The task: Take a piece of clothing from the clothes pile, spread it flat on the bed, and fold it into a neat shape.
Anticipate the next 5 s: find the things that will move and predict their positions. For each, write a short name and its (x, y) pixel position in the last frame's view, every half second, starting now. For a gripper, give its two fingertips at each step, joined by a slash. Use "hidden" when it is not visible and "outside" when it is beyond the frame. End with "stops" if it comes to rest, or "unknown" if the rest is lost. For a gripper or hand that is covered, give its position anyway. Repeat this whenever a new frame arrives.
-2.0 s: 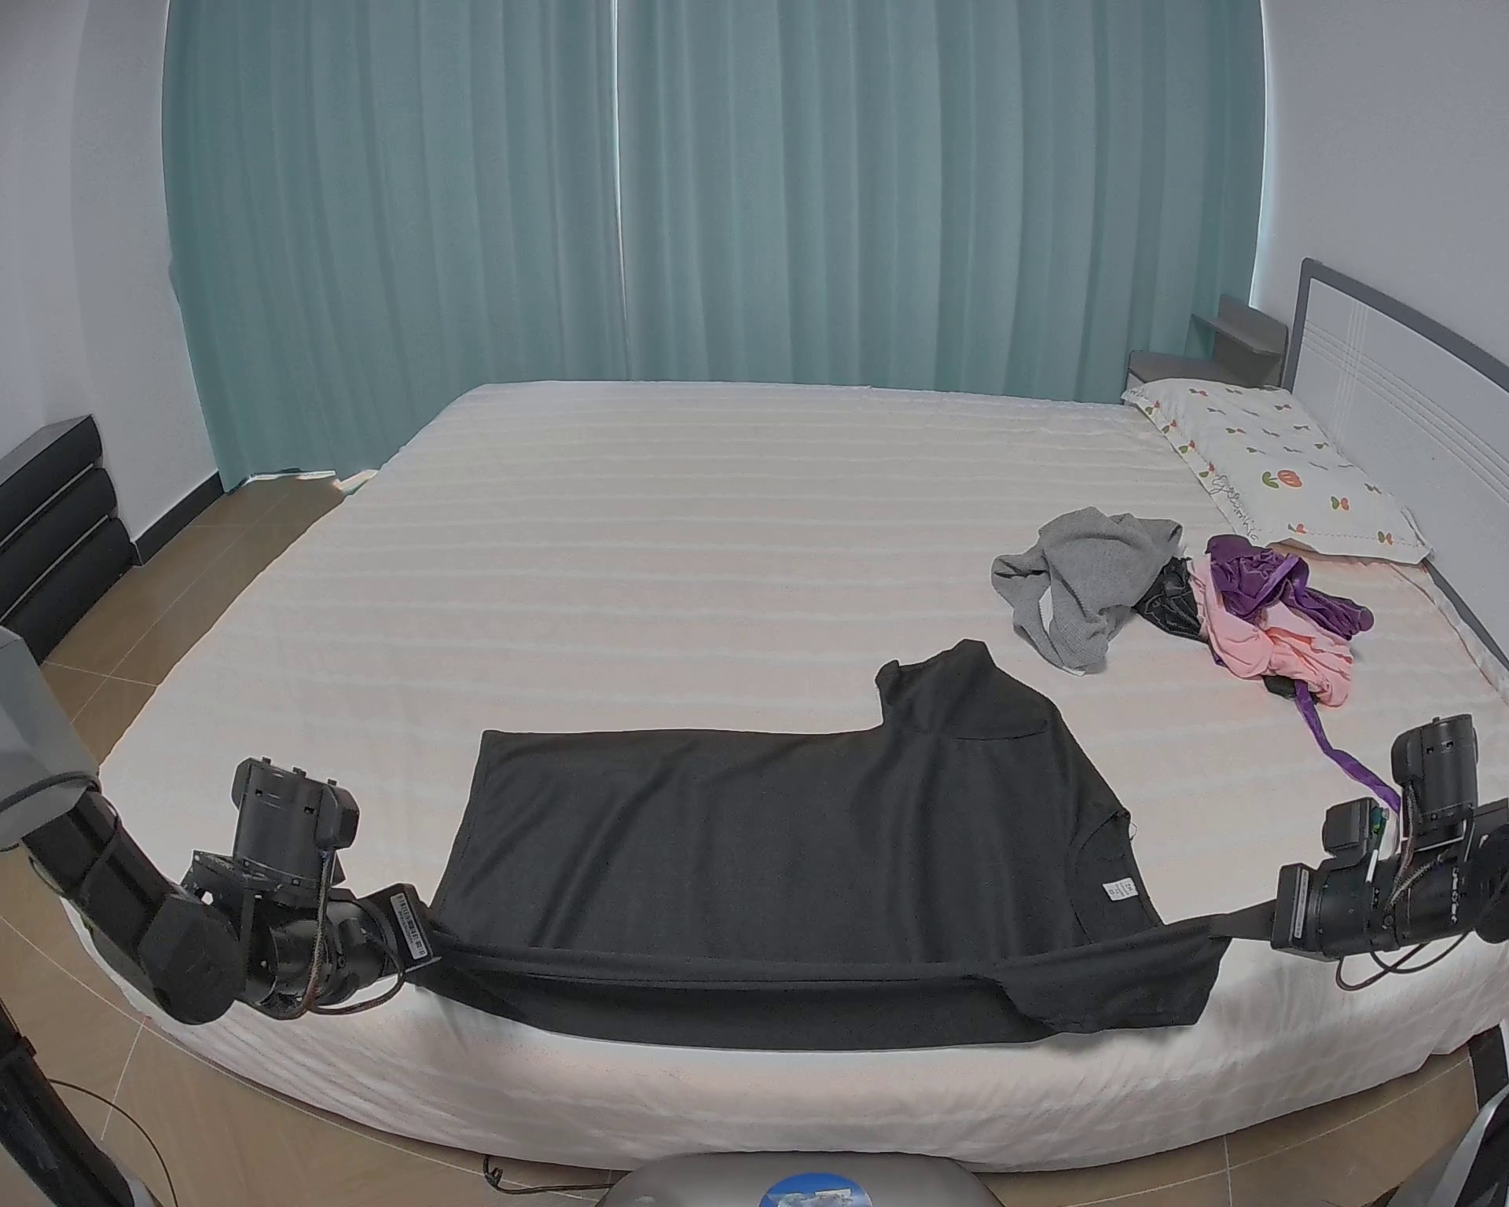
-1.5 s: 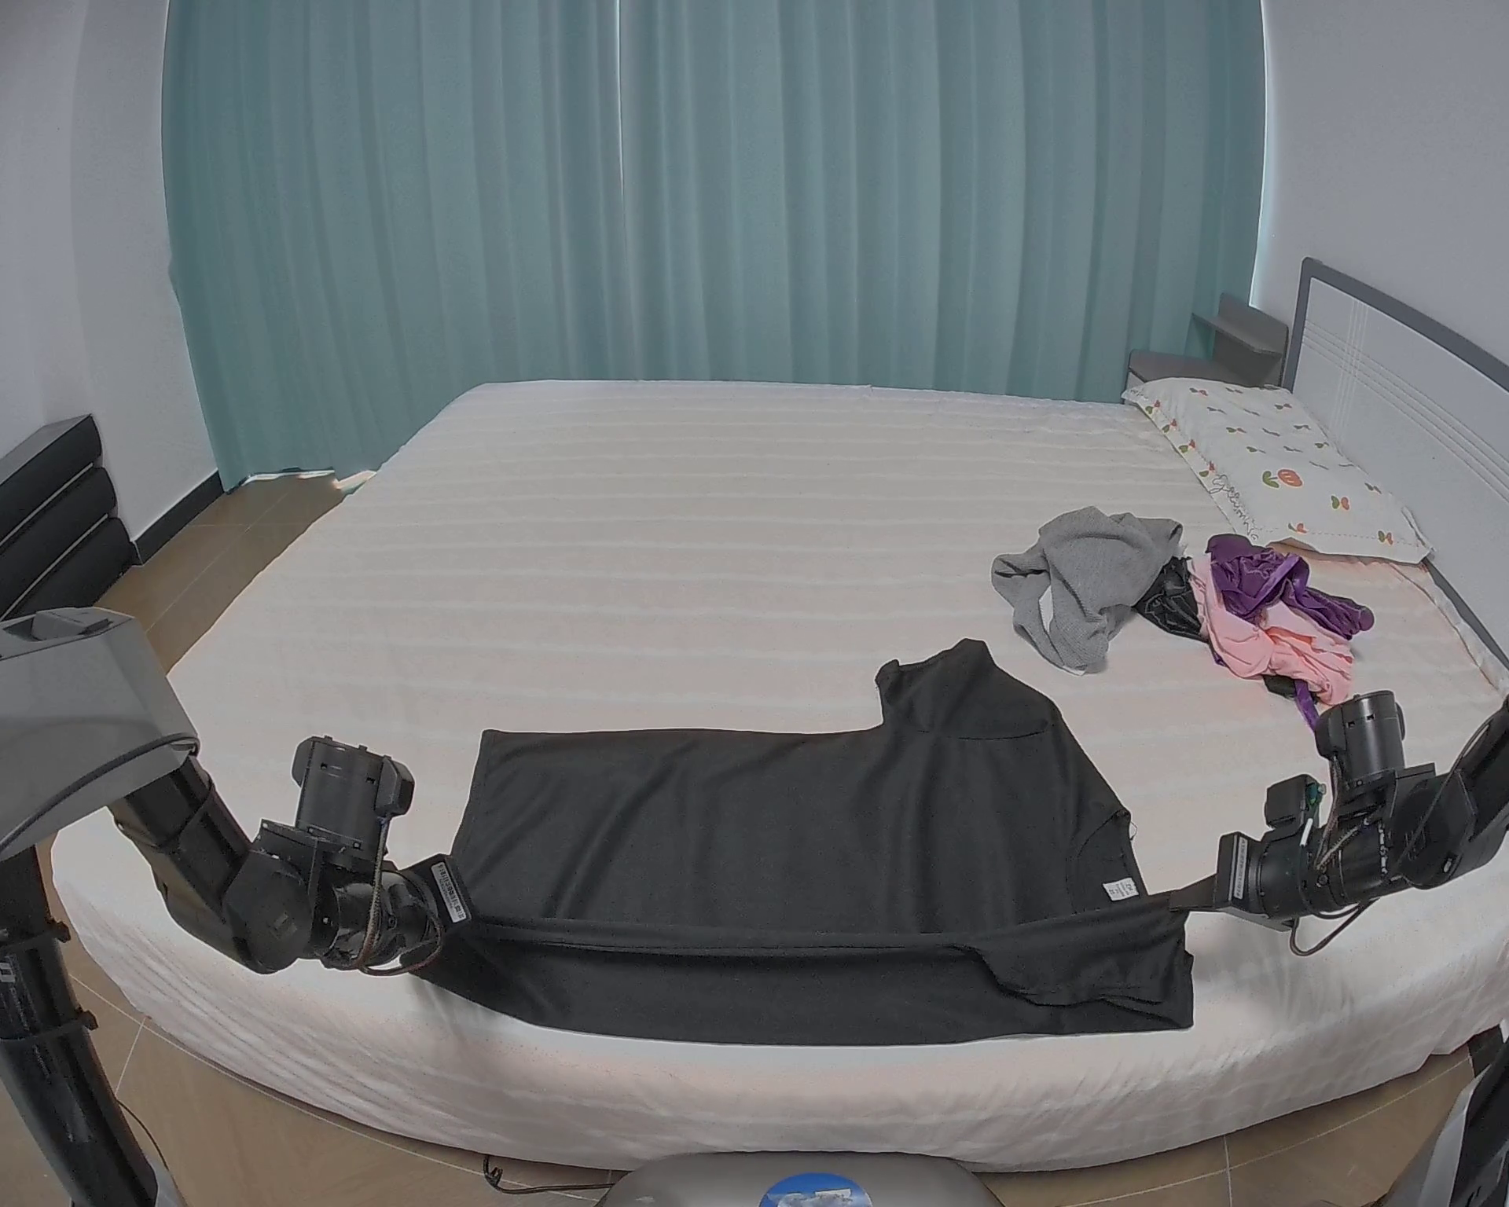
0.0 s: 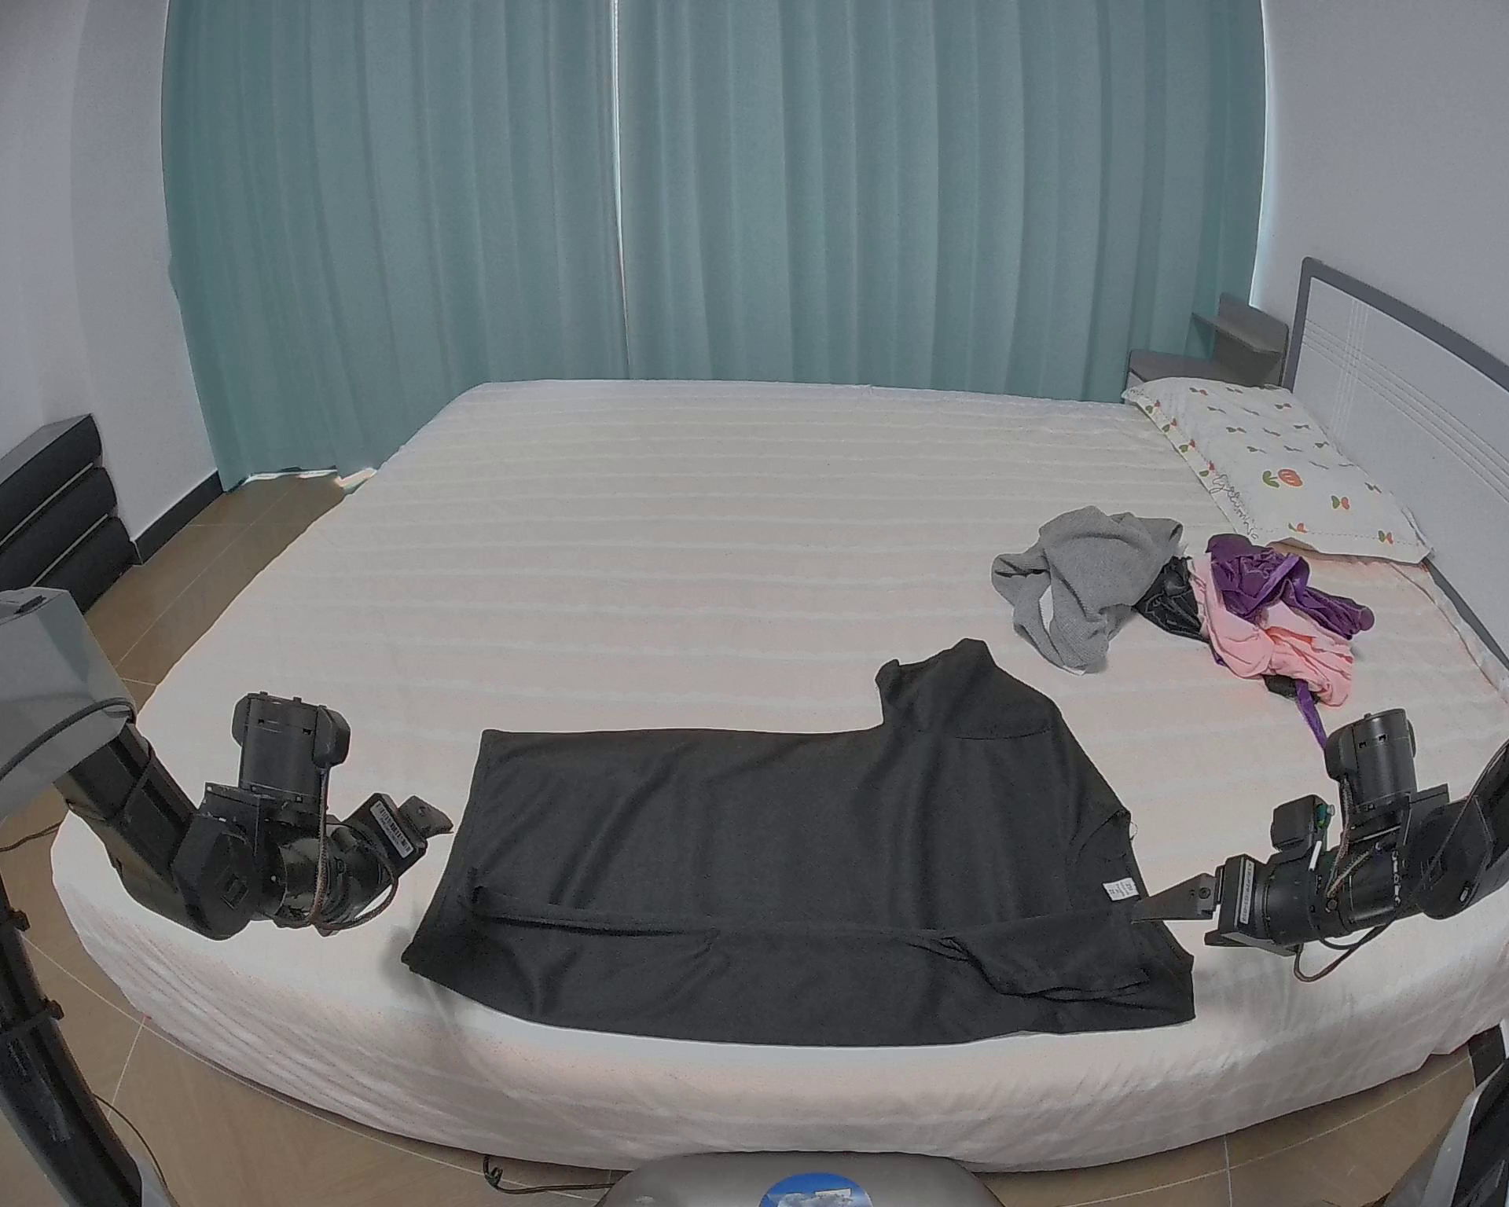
black T-shirt: (830, 872) (830, 872) (830, 889) (830, 904) stops
robot's left gripper: (367, 898)/(446, 829) (385, 903)/(458, 826) (420, 923)/(493, 843) (448, 950)/(533, 883) (458, 883)/(526, 802) (437, 894)/(503, 818) (470, 906)/(548, 841) (481, 900)/(524, 870) (459, 886)/(465, 882) stops
robot's right gripper: (1137, 914)/(1208, 939) (1134, 922)/(1206, 945) (1129, 930)/(1201, 954) (1125, 927)/(1197, 950) (1122, 924)/(1193, 947) (1114, 919)/(1184, 942) (1109, 930)/(1176, 952) (1103, 937)/(1171, 958) (1090, 920)/(1158, 942) (1073, 924)/(1142, 946) (1105, 954)/(1111, 956)

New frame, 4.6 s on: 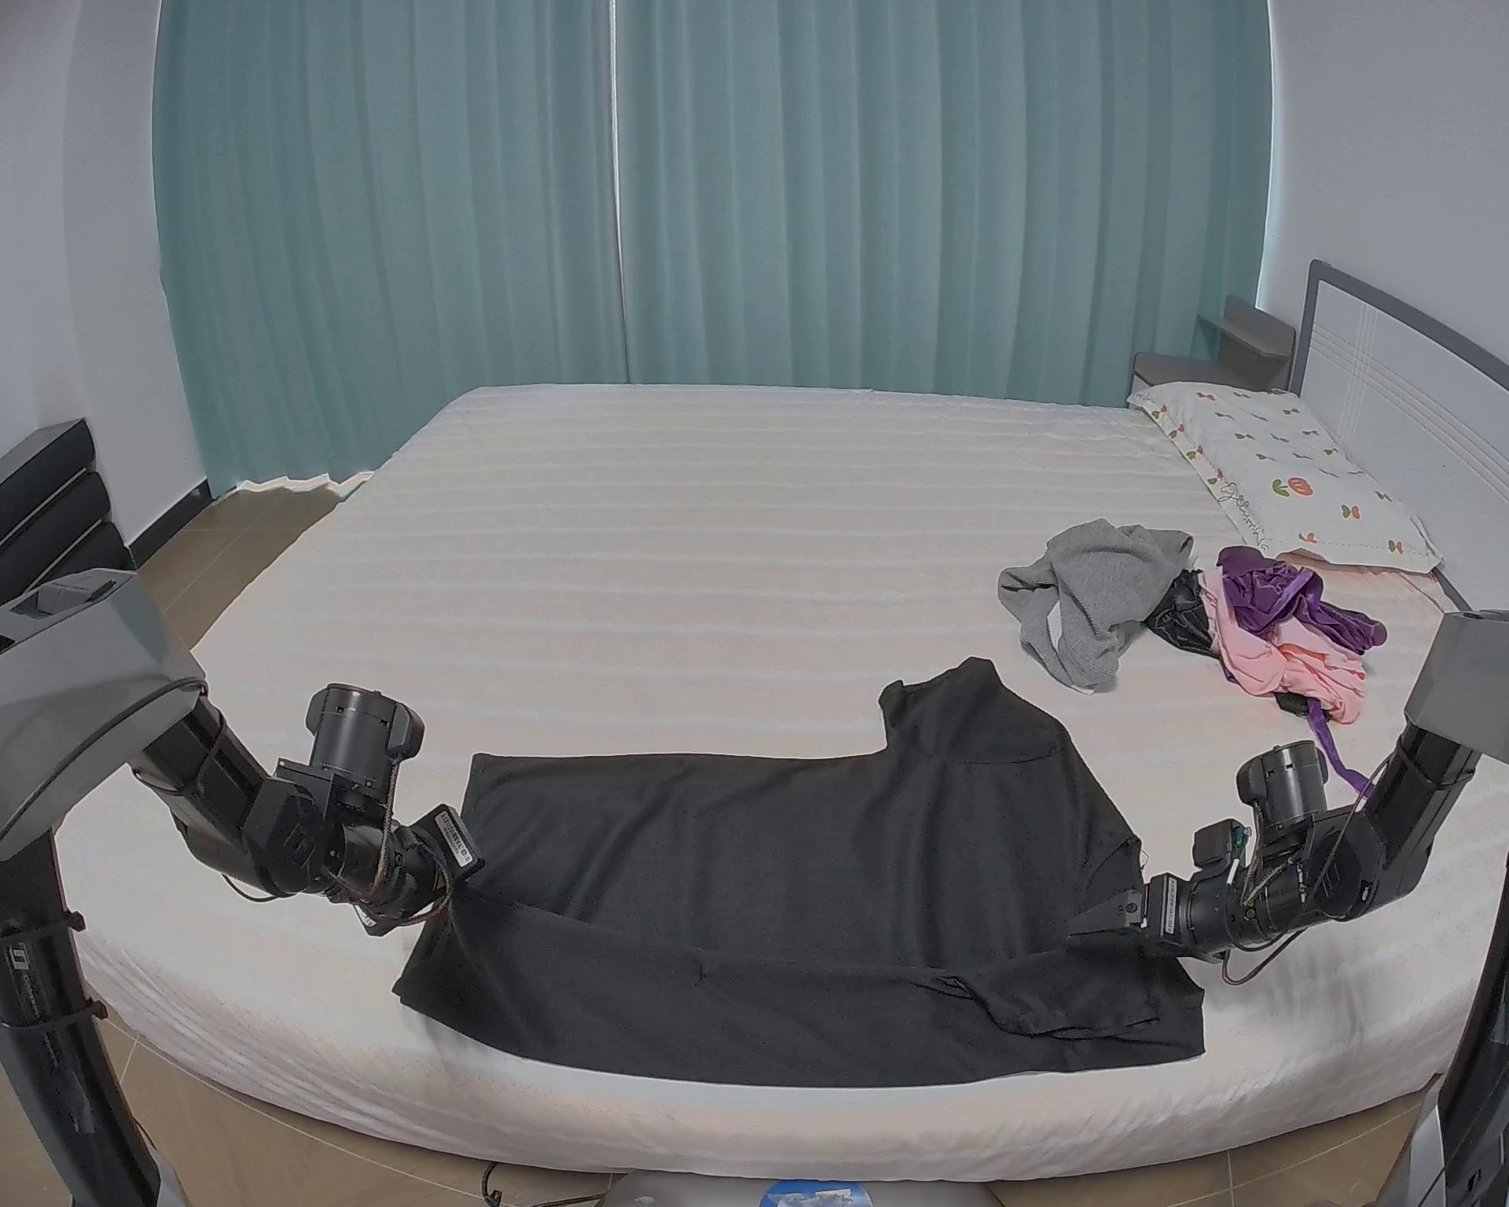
robot's left gripper: (456, 886)/(462, 882) (454, 899)/(459, 895) (438, 914)/(443, 910) (410, 938)/(416, 934) (387, 975)/(393, 972) (388, 1001)/(394, 998) (415, 946)/(421, 942) (436, 911)/(442, 908) (430, 915)/(436, 911) (437, 917)/(443, 914) (453, 922)/(459, 919)
robot's right gripper: (1072, 930)/(1140, 951) (1109, 956)/(1113, 957) (1140, 945)/(1144, 946) (1192, 940)/(1196, 941) (1217, 966)/(1221, 966) (1221, 989)/(1224, 990) (1209, 932)/(1212, 933) (1173, 906)/(1176, 908) (1165, 893)/(1169, 895) (1153, 883)/(1157, 885) (1122, 879)/(1128, 881)

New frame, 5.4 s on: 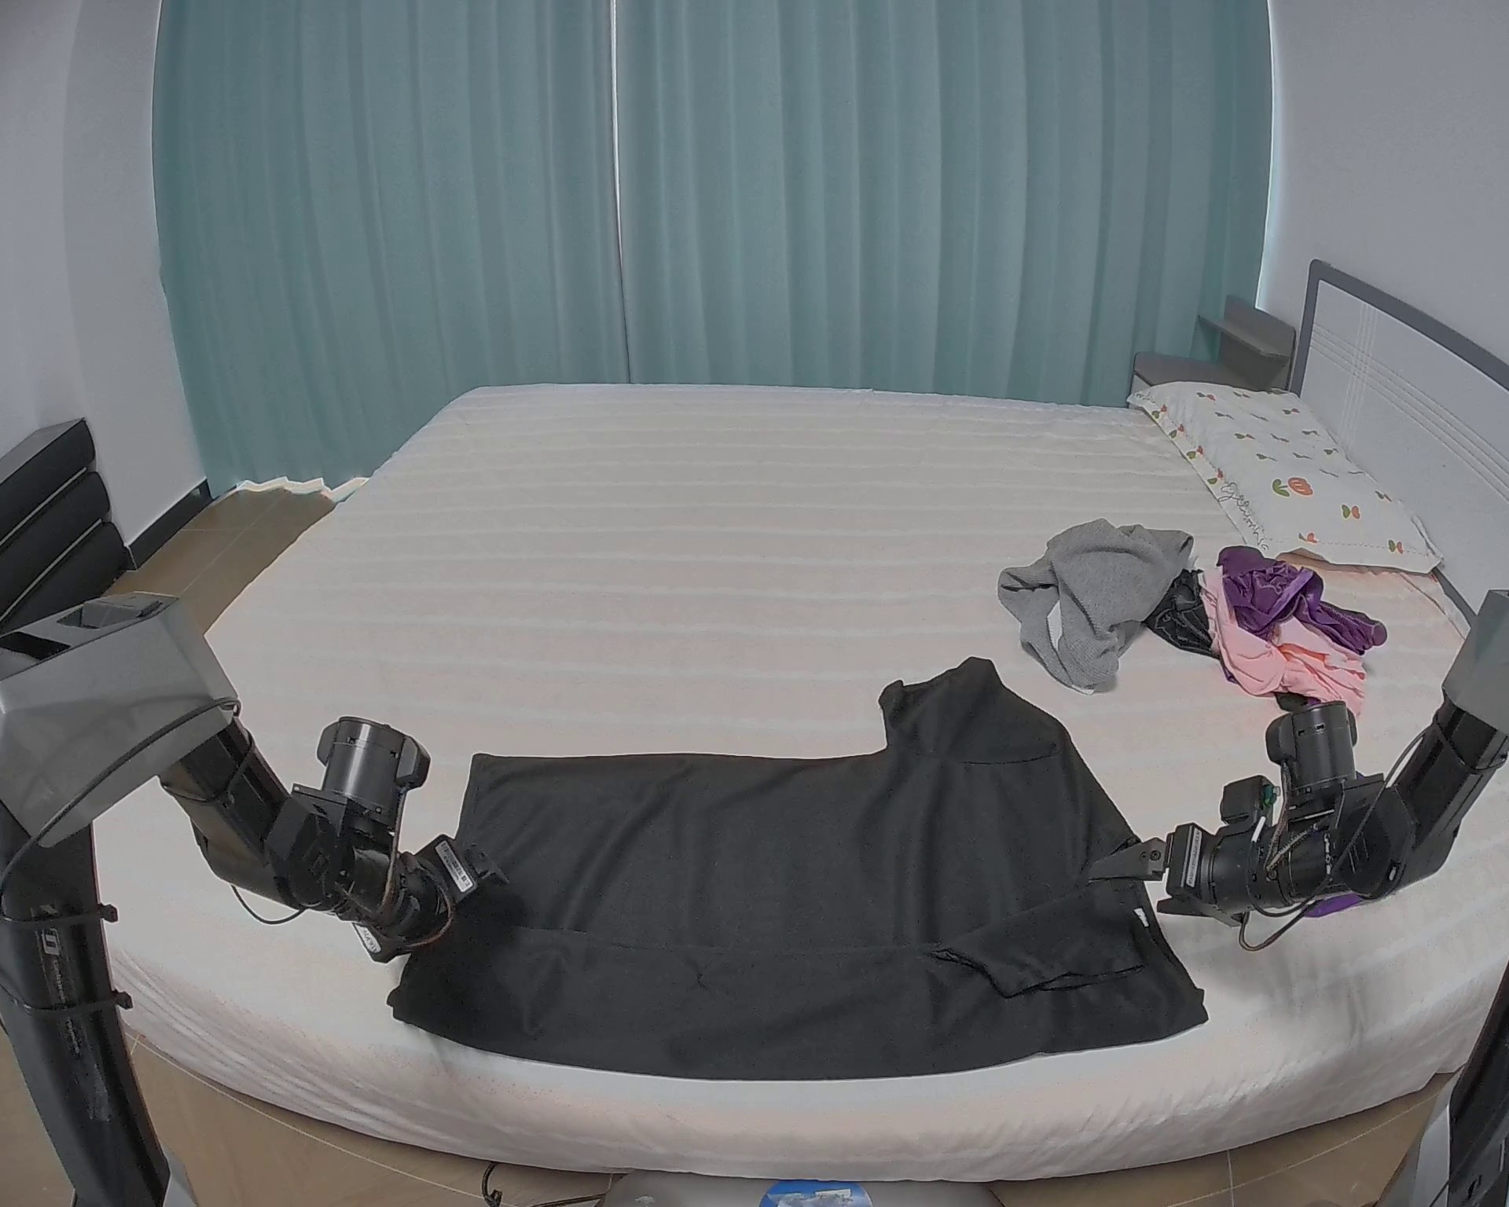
robot's left gripper: (419, 943)/(500, 885) (405, 939)/(477, 868) (393, 954)/(458, 879) stops
robot's right gripper: (1093, 876)/(1159, 907) (1063, 867)/(1119, 945) (1046, 902)/(1097, 987) (1041, 913)/(1093, 994) (1051, 917)/(1086, 974) (1075, 959)/(1078, 963) (1057, 927)/(1110, 1002) (1066, 865)/(1117, 947) (1030, 887)/(1087, 963) (1030, 923)/(1089, 995) (1057, 933)/(1073, 957)

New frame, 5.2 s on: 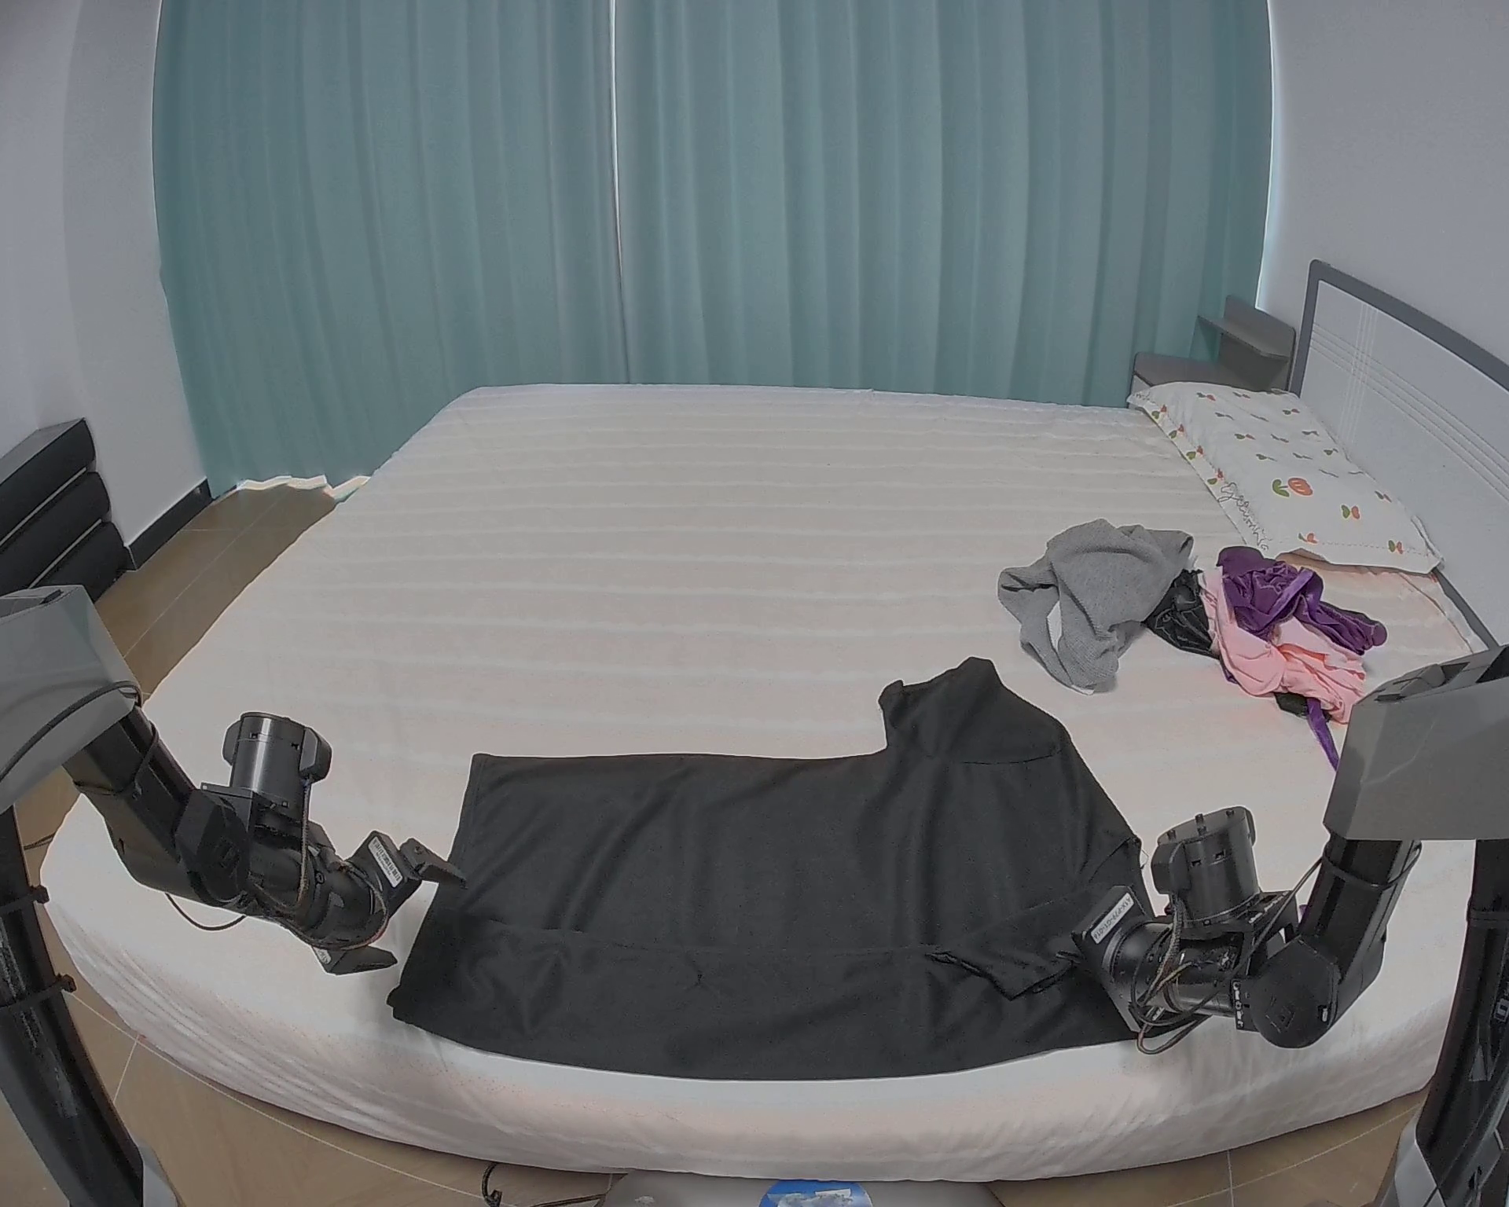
robot's left gripper: (394, 958)/(461, 884) (394, 959)/(461, 886) (395, 960)/(462, 887) (395, 960)/(461, 887) (394, 960)/(461, 886) (394, 960)/(461, 887) (391, 954)/(458, 882) (396, 927)/(467, 857) (434, 905)/(502, 844) (443, 898)/(447, 895) (427, 885)/(437, 876)
robot's right gripper: (1066, 950)/(1069, 955) (1083, 963)/(1086, 968) (1077, 988)/(1092, 1006) (1089, 917)/(1150, 987) (1064, 913)/(1131, 963) (1078, 922)/(1145, 964) (1127, 954)/(1131, 957) (1105, 937)/(1167, 976) (1116, 893)/(1176, 938) (1104, 848)/(1162, 892) (1086, 854)/(1142, 893)

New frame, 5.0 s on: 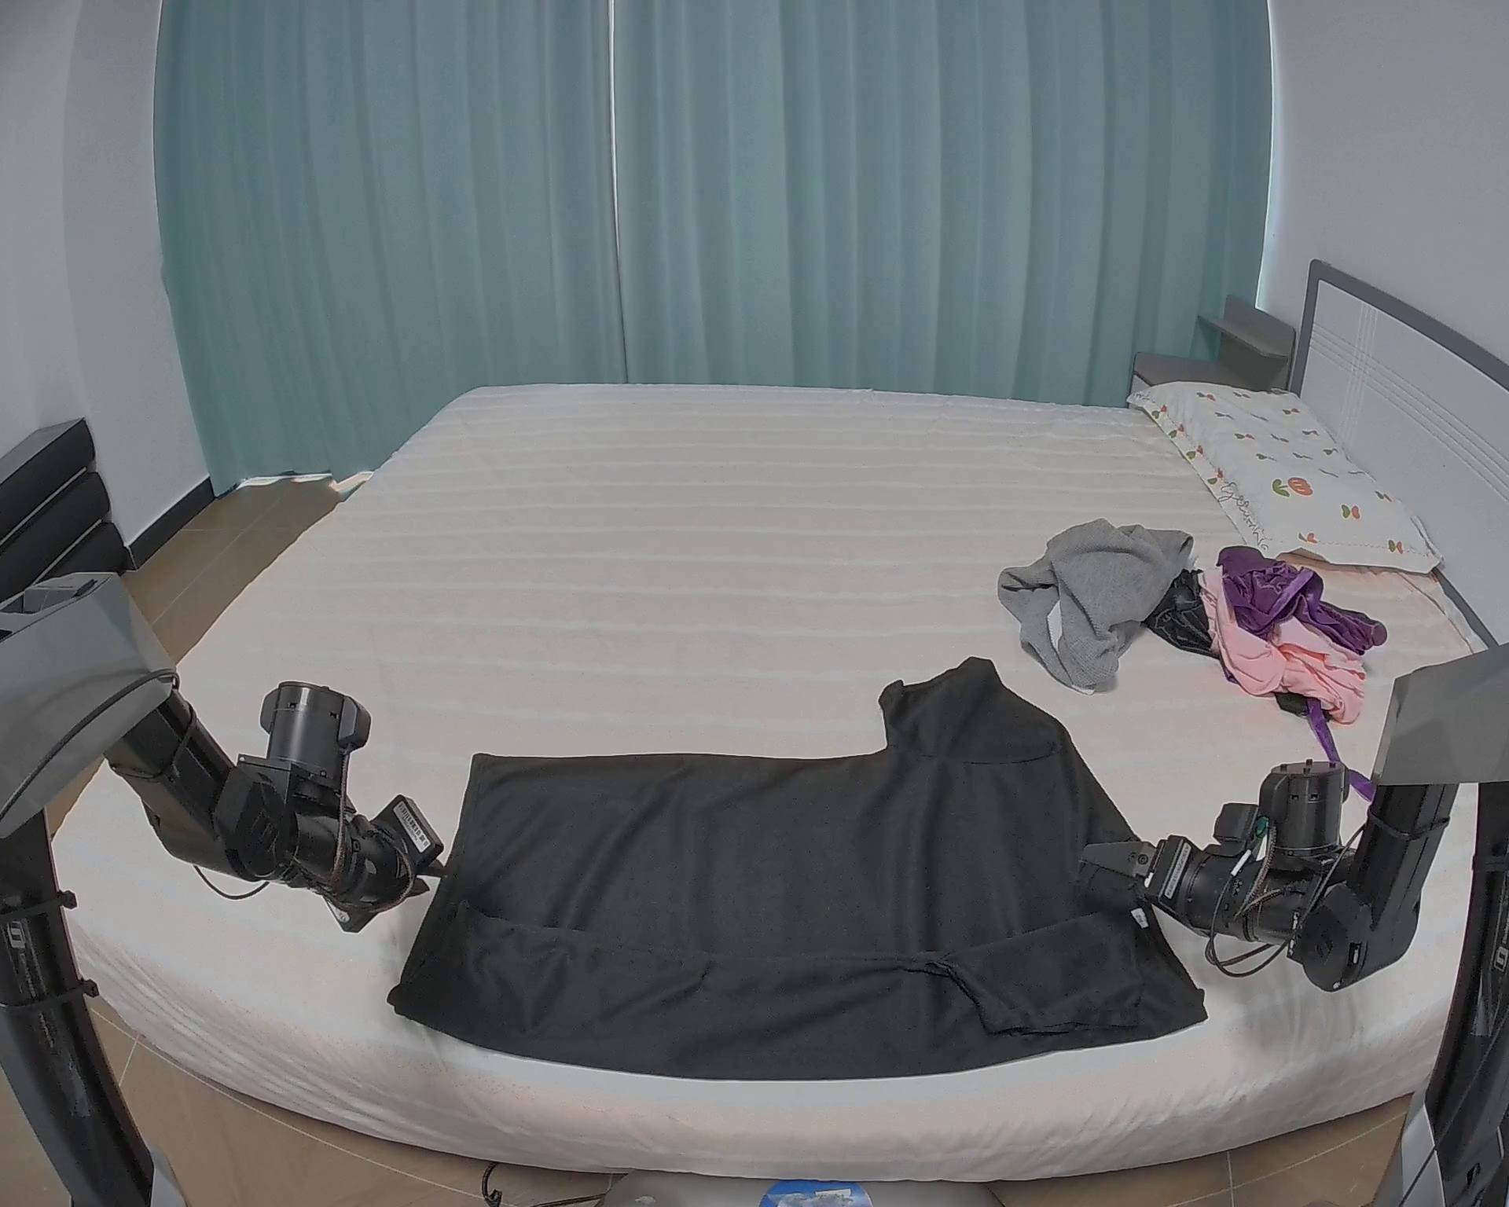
robot's left gripper: (426, 886)/(441, 873) (450, 910)/(530, 864) (463, 911)/(544, 869) (456, 913)/(537, 870) (480, 906)/(485, 904) (456, 909)/(462, 906) (454, 909)/(460, 906) (433, 913)/(438, 910) (394, 946)/(399, 943) (386, 953)/(391, 950) (391, 1001)/(396, 999)
robot's right gripper: (1086, 855)/(1142, 893) (1085, 855)/(1141, 891) (1083, 858)/(1139, 893) (1085, 858)/(1141, 894) (1085, 859)/(1141, 895) (1073, 865)/(1127, 900) (1090, 898)/(1108, 906) (1130, 893)/(1133, 894) (1170, 899)/(1173, 900) (1194, 907)/(1197, 909) (1214, 938)/(1217, 939)

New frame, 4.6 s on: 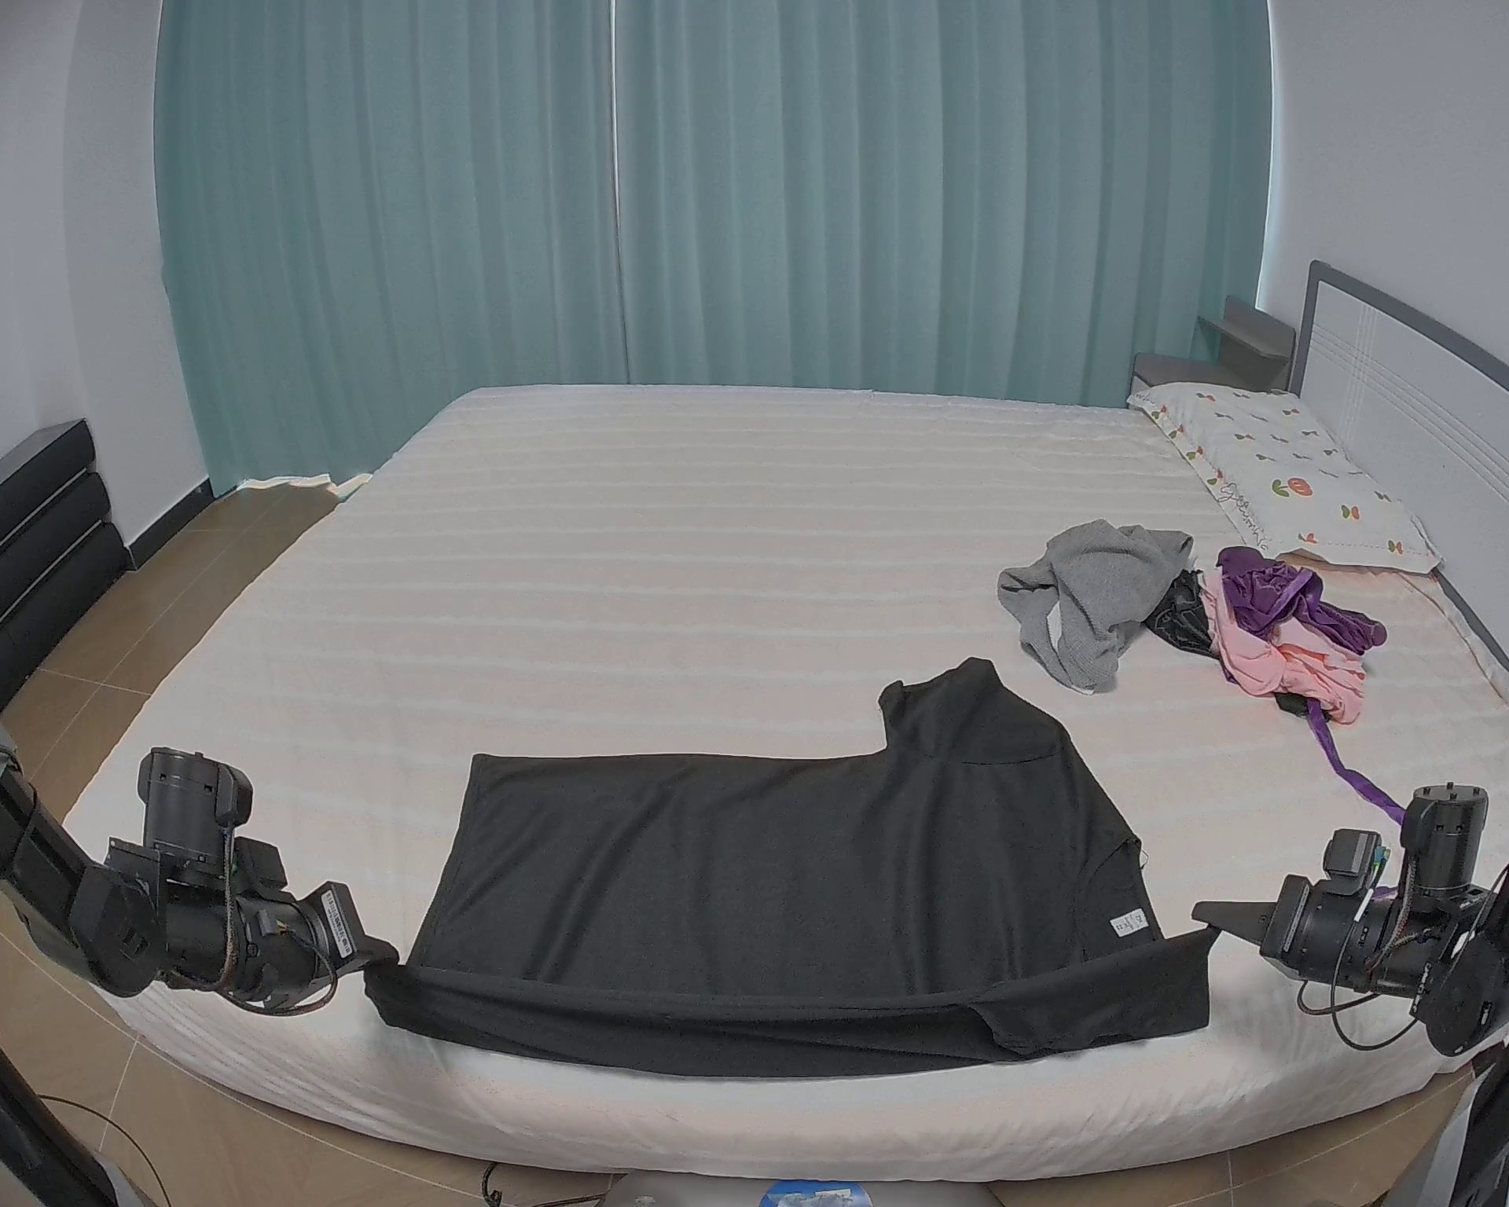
black T-shirt: (828, 903) (830, 915) (830, 912) (830, 909) (830, 908) (830, 908) (830, 933) stops
robot's left gripper: (386, 958)/(391, 955) (394, 1004)/(400, 1001) (413, 948)/(419, 945) (438, 932)/(443, 929) (414, 956)/(484, 919) (401, 945)/(478, 885) (405, 900)/(480, 838) (436, 823)/(507, 760) (449, 786)/(520, 736) (463, 790)/(524, 747) (487, 765)/(490, 762)
robot's right gripper: (1198, 911)/(1200, 912) (1214, 946)/(1216, 947) (1194, 902)/(1196, 904) (1154, 898)/(1157, 900) (1115, 894)/(1156, 913) (1117, 869)/(1174, 905) (1120, 866)/(1178, 902) (1118, 865)/(1175, 901) (1107, 868)/(1164, 906) (1098, 839)/(1154, 878) (1066, 771)/(1124, 814)

